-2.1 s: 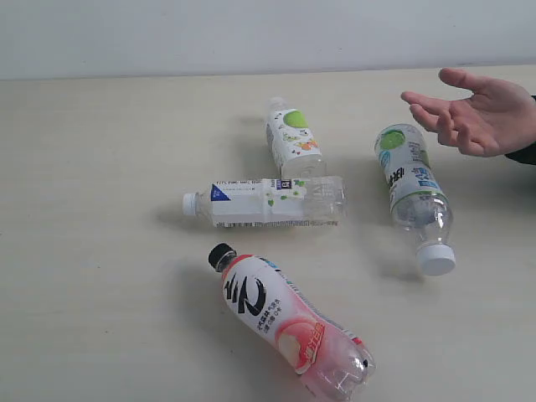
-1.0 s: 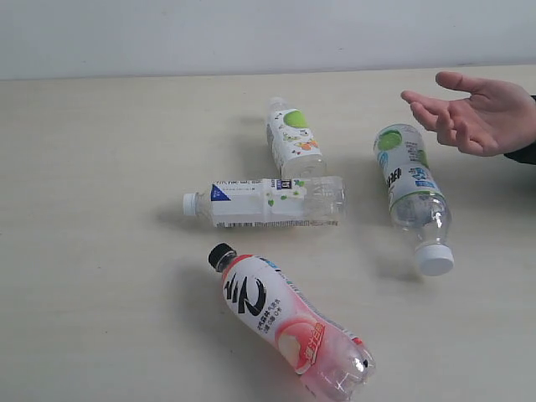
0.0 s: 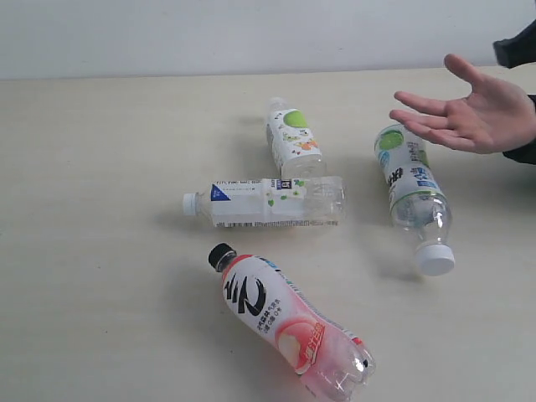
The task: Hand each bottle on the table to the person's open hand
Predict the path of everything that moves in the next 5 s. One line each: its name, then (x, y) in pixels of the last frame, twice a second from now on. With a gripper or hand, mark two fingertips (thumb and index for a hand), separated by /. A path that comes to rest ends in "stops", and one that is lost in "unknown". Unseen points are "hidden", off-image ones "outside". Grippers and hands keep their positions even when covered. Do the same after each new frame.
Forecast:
clear bottle with lime label and white cap: (415, 195) (415, 195) (415, 195) (415, 195) (415, 195) (415, 195) (415, 195) (417, 196) (419, 197) (423, 195) (436, 185)
person's hand: (447, 59)/(396, 95) (444, 59)/(397, 93) (442, 59)/(397, 92) (443, 59)/(396, 90) (443, 60)/(396, 90) (444, 60)/(397, 90) (444, 60)/(397, 90) (444, 59)/(397, 89) (443, 60)/(398, 90) (444, 60)/(400, 90) (450, 50)/(407, 72)
robot's right gripper: outside outside (379, 185)/(427, 174) (386, 205)/(450, 201) (392, 172)/(454, 166) (389, 191)/(448, 185) (384, 197)/(443, 193) (390, 207)/(443, 203) (392, 208)/(445, 203) (393, 208)/(446, 203) (406, 193)/(464, 187)

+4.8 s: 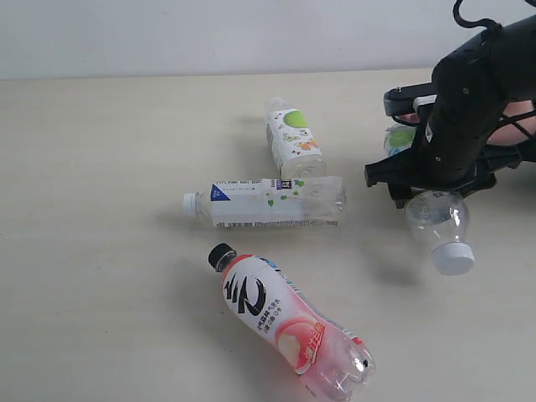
clear bottle with lime label and white cap: (428, 192) (449, 174) (475, 145) (501, 116) (514, 94) (462, 127) (451, 141) (451, 140) (451, 140) (452, 135) (456, 127)
person's hand: (446, 60)/(400, 90) (456, 35)/(416, 44) (445, 52)/(405, 67) (434, 70)/(394, 89) (434, 79)/(395, 108) (444, 77)/(394, 107) (448, 86)/(394, 122) (448, 85)/(396, 123) (449, 84)/(399, 125) (454, 74)/(399, 114) (456, 70)/(404, 107)
robot's right gripper: (399, 203)/(454, 197) (415, 186)/(476, 180) (427, 173)/(492, 165) (470, 127)/outside (482, 110)/outside (432, 144)/(490, 132) (421, 155)/(476, 145) (418, 154)/(476, 144) (416, 153)/(481, 140) (453, 89)/(508, 81) (518, 131)/(518, 131)

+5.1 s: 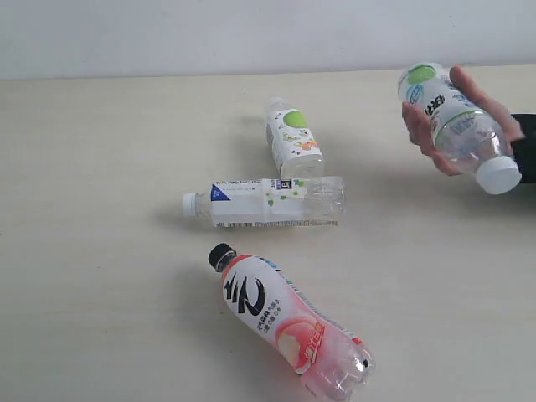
person's hand: (456, 70)/(405, 106) outside outside outside outside outside outside (434, 93)/(380, 125) (433, 96)/(382, 123) (432, 96)/(384, 121) (431, 97)/(385, 118)
robot's right gripper: (531, 156)/(531, 156) outside outside outside outside outside outside outside (534, 202)/(534, 202) (439, 250)/(439, 250) (424, 233)/(446, 215)

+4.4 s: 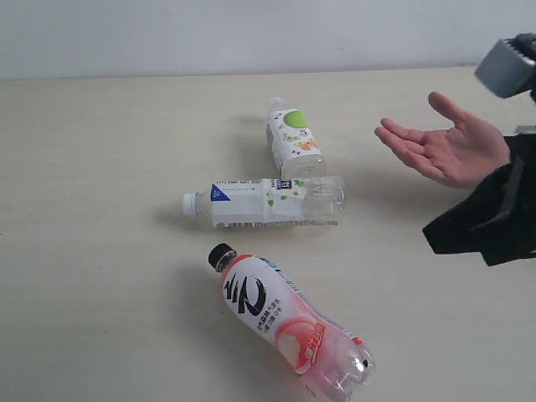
pink peach bottle with black cap: (294, 323) (294, 323) (294, 323) (294, 323) (294, 323) (294, 323) (294, 323) (294, 323) (293, 323) (293, 324) (323, 257)
person's hand: (432, 96)/(384, 121) (432, 97)/(385, 118) (431, 98)/(387, 115) (430, 99)/(388, 113) (430, 99)/(389, 112) (431, 98)/(388, 114) (432, 97)/(387, 115) (431, 100)/(386, 116) stops
robot's right gripper: (433, 241)/(433, 241) (456, 230)/(463, 225) (318, 262)/(375, 217) (296, 308)/(358, 250) (252, 304)/(308, 231) (258, 335)/(316, 265) (258, 353)/(315, 286) (261, 363)/(313, 302) (271, 349)/(303, 313) (270, 349)/(304, 314) (255, 314)/(293, 278)

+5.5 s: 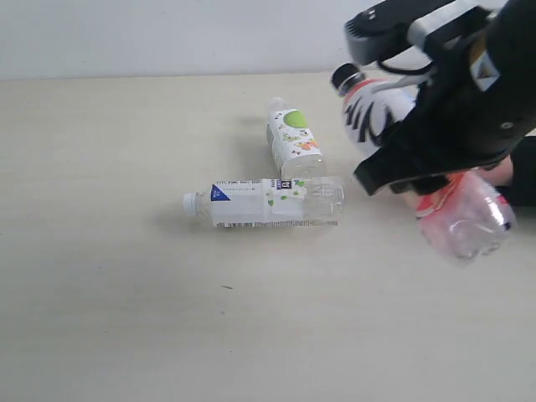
pink peach bottle with black cap: (425, 164) (492, 149) (468, 165) (462, 172) (462, 173) (462, 173) (463, 169) (466, 152) hidden hidden hidden
person's hand: (429, 103)/(384, 123) (428, 103)/(384, 126) (437, 111)/(395, 138) (444, 120)/(398, 151) (446, 122)/(398, 153) (446, 122)/(397, 152) (449, 113)/(400, 143) (460, 85)/(414, 121) outside outside outside
robot's right gripper: (389, 184)/(439, 156) (466, 159)/(519, 144) (439, 173)/(485, 161) (432, 182)/(476, 170) (424, 184)/(485, 168) (420, 185)/(489, 167) (423, 160)/(506, 139) outside outside stops

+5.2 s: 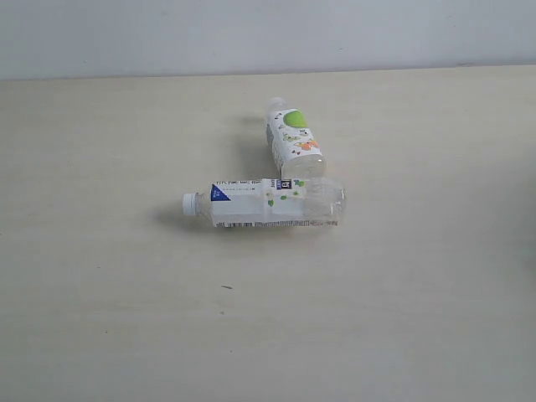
person's hand: outside outside outside (500, 16)/(475, 51) (436, 81)/(390, 114) (426, 94)/(375, 125) stops
robot's right gripper: outside outside outside outside outside outside outside (377, 80)/(378, 80) (273, 162)/(288, 138) (247, 206)/(250, 149) (256, 223)/(253, 166)

